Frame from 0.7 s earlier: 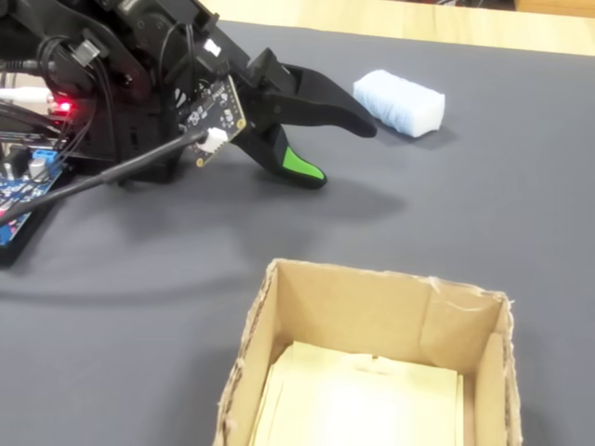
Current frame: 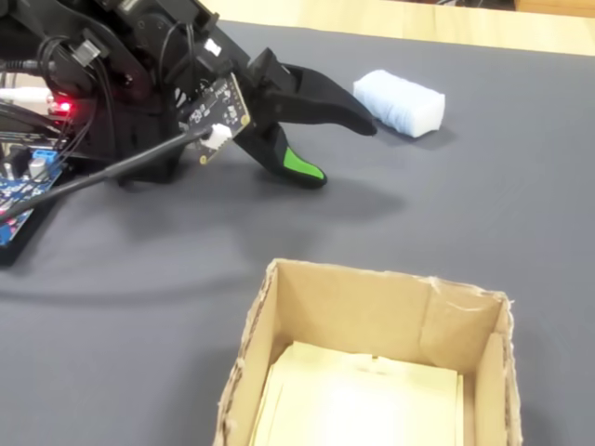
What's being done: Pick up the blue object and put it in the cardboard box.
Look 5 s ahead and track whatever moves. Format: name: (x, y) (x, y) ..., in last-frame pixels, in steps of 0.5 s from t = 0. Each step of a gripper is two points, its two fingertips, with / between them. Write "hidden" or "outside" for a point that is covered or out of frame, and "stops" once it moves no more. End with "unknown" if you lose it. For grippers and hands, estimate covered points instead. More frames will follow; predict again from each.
light blue foam block: (399, 103) (399, 103) (399, 103) (397, 105) (395, 108) (404, 96) (415, 84) (385, 126) (363, 170) (373, 227) (375, 372)
black robot gripper: (323, 182)/(374, 131) (348, 125)/(355, 123) (373, 67)/(337, 114) (395, 79)/(353, 122) (409, 103)/(376, 131) (404, 106)/(407, 97) (400, 108)/(444, 58) (372, 145)/(414, 109) (347, 191)/(382, 170) (357, 246)/(390, 232) (354, 290)/(385, 269)

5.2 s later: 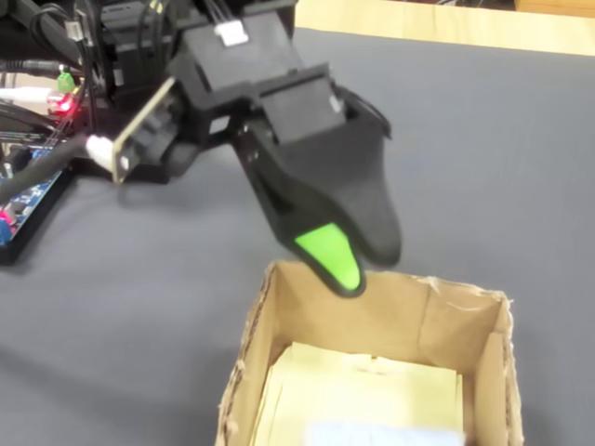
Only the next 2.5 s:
black robot gripper: (354, 294)/(390, 263) (415, 144)/(469, 64) (351, 177)/(405, 124) (330, 190)/(382, 141) (318, 198)/(368, 151) (318, 198)/(368, 151)

